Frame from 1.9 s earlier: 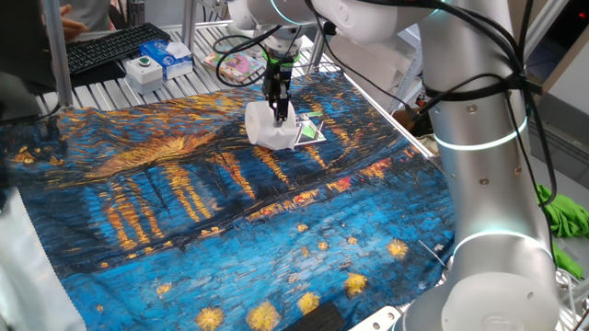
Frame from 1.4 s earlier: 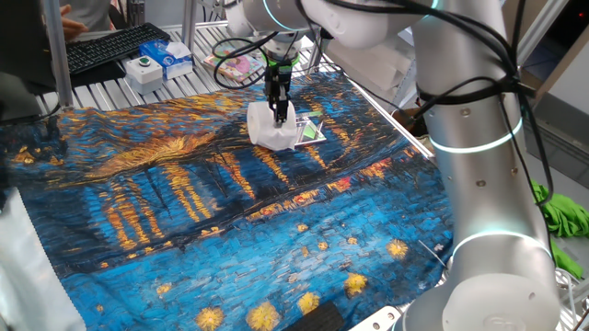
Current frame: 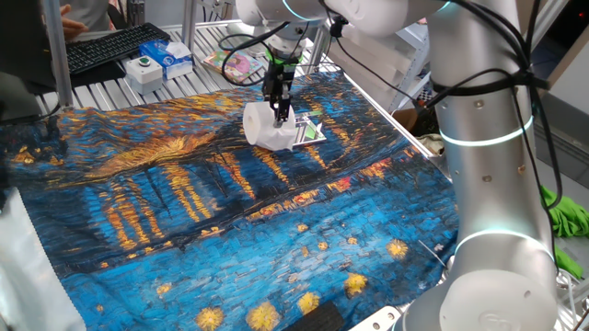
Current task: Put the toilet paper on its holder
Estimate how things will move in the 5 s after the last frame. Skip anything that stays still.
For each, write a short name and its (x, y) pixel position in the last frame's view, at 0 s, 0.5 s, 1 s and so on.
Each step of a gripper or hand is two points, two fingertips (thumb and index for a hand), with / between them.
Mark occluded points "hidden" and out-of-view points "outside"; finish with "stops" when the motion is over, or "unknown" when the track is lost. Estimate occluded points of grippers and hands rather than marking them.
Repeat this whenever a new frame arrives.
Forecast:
white toilet paper roll: (269, 125) (271, 128) (276, 127) (283, 125) (290, 122) (297, 119) stops
gripper: (267, 105)/(277, 124) (268, 108)/(279, 127) (272, 108)/(285, 126) (281, 105)/(294, 123) (287, 102)/(301, 121) (293, 99)/(307, 117) stops

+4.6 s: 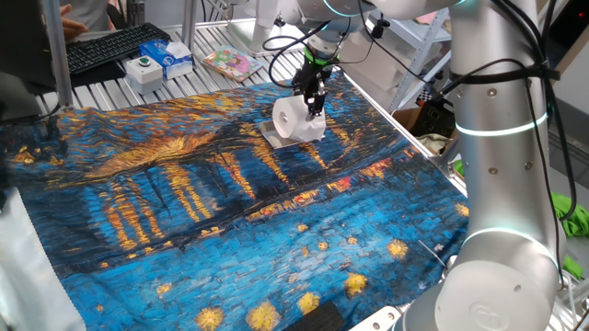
human hand: (70, 7)/(87, 28) (70, 7)/(87, 28) (70, 7)/(87, 28) (70, 7)/(87, 28) (71, 7)/(87, 28) (71, 6)/(87, 28) (71, 7)/(87, 28) (76, 11)/(88, 28) (81, 16)/(89, 28) (80, 15)/(89, 27) (102, 14)/(109, 25)
gripper: (295, 99)/(308, 118) (294, 96)/(310, 118) (291, 93)/(306, 115) (290, 96)/(299, 110) (287, 91)/(301, 110) (280, 88)/(298, 109) (277, 96)/(291, 108) (281, 106)/(291, 112) (290, 115)/(290, 115) stops

